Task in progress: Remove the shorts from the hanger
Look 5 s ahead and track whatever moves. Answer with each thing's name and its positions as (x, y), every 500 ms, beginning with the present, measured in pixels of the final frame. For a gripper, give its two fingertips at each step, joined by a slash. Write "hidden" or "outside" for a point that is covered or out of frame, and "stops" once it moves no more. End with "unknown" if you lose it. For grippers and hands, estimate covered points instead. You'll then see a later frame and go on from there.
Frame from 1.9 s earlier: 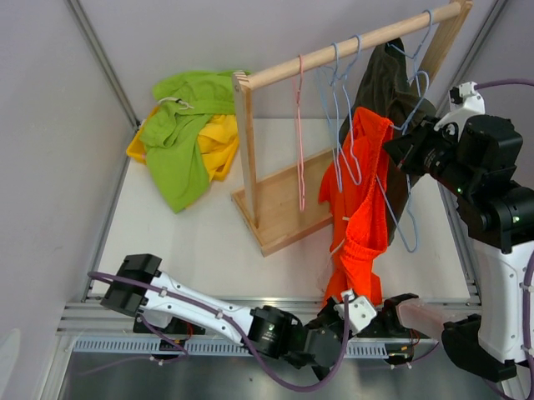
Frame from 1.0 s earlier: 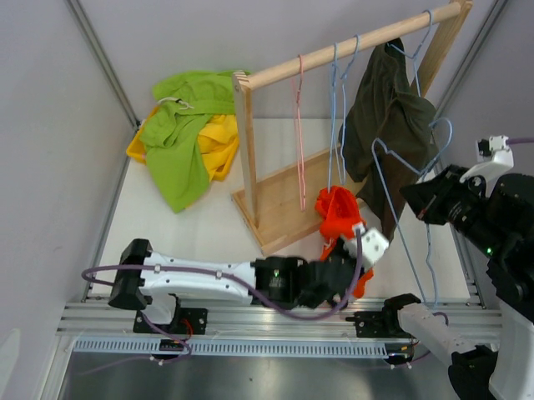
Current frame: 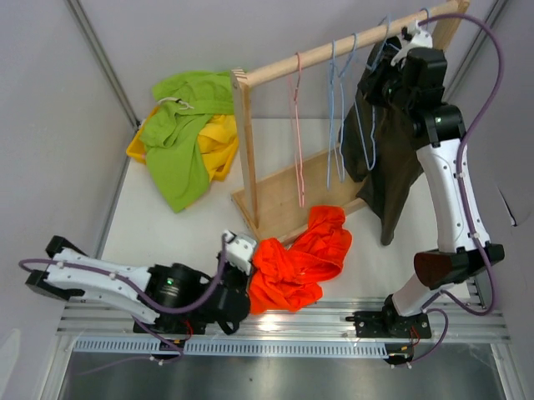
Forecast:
orange shorts: (299, 262) (218, 216) (168, 107) (209, 100) (218, 119) stops
dark olive shorts: (387, 135) (388, 137) (388, 138) (390, 139) (390, 139) (392, 141) (392, 142) (389, 141) (391, 142) (400, 171) (400, 202)
blue wire hanger: (371, 92) (363, 101) (380, 100) (366, 104) (368, 106) (371, 104) (375, 102) (382, 101) (375, 102) (367, 102) (365, 102)
blue wire hanger: (411, 80) (414, 83) (415, 83) (415, 83) (415, 84) (417, 85) (417, 85) (417, 85) (428, 88) (439, 126) (442, 162)
robot's left gripper: (256, 266)/(256, 266) (188, 170)/(188, 170) (151, 42)/(151, 42) (164, 67)/(194, 60) (144, 110)/(172, 96) (149, 156)/(179, 145) (151, 180)/(181, 172) (156, 185)/(186, 178) (173, 182)/(203, 180) (217, 185)/(243, 200) (328, 232)/(350, 263)
robot's right gripper: (361, 84)/(361, 84) (357, 115)/(382, 120) (369, 137)/(402, 144) (372, 160)/(404, 166) (406, 116)/(445, 124) (409, 93)/(442, 103) (407, 72)/(433, 82) (411, 79)/(411, 79) (425, 74)/(425, 74) (438, 109)/(438, 109) (440, 144)/(440, 144)

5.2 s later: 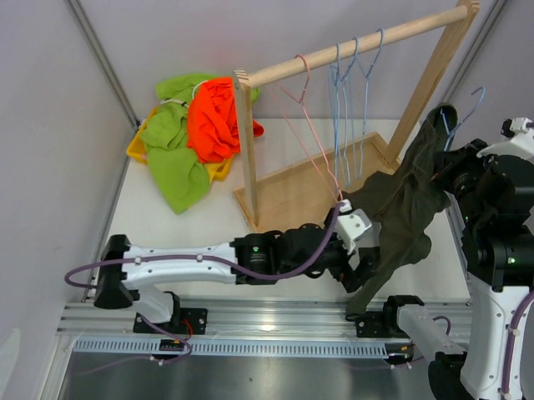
dark olive shorts: (400, 212) (395, 215) (390, 215) (382, 219) (371, 227) (364, 236) (357, 241) (351, 243) (344, 249) (317, 260) (239, 237)
blue wire hanger: (365, 102) (375, 102) (375, 100) (374, 99) (373, 101) (371, 100) (380, 91) (385, 73) (367, 76) (361, 95) (365, 101)
blue wire hanger: (441, 173) (436, 177) (430, 173) (421, 170) (413, 173) (415, 180) (428, 154) (436, 85) (414, 80) (402, 98) (403, 96)
blue wire hanger: (335, 116) (336, 114) (337, 113) (335, 113) (332, 114) (332, 114) (333, 114) (332, 114) (330, 111) (326, 106) (333, 110)
blue wire hanger: (345, 111) (349, 109) (352, 106) (352, 104) (353, 106) (352, 105) (354, 101) (355, 99) (352, 99) (345, 103) (350, 102)
robot's left gripper: (355, 238)/(376, 269) (387, 237)/(408, 268) (403, 256)/(403, 256) (376, 300)/(376, 300) (373, 332)/(373, 332) (388, 250)/(388, 250) (349, 246)/(349, 246) (329, 285)/(329, 285) (331, 288)/(331, 288) (283, 261)/(283, 261) (203, 201)/(203, 201)
robot's right gripper: (439, 153)/(439, 153) (432, 159)/(432, 159) (427, 157)/(427, 157) (417, 161)/(417, 161) (417, 152)/(417, 152) (416, 176)/(416, 176) (436, 134)/(436, 134) (437, 66)/(437, 66) (412, 69)/(412, 69) (396, 96)/(424, 110) (430, 123)/(466, 139)

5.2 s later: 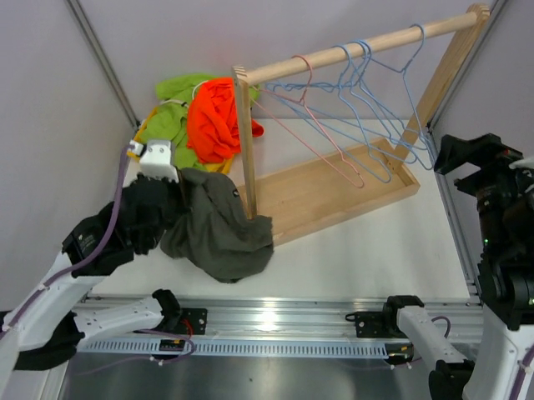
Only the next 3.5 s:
dark olive shorts: (217, 227) (167, 128) (181, 118) (189, 112) stops
robot's left gripper: (187, 180)/(187, 180) (148, 60)/(148, 60) (175, 56)/(180, 55) (167, 91)/(194, 81) (119, 89)/(154, 76) (137, 196)/(170, 194) (150, 207)/(181, 204) (164, 206)/(194, 207)
robot's right gripper: (446, 134)/(484, 151) (429, 150)/(466, 166) (424, 152)/(462, 166) (424, 156)/(461, 171) (422, 166)/(458, 178) (389, 210)/(417, 210) (384, 207)/(412, 214) (385, 209)/(415, 214)

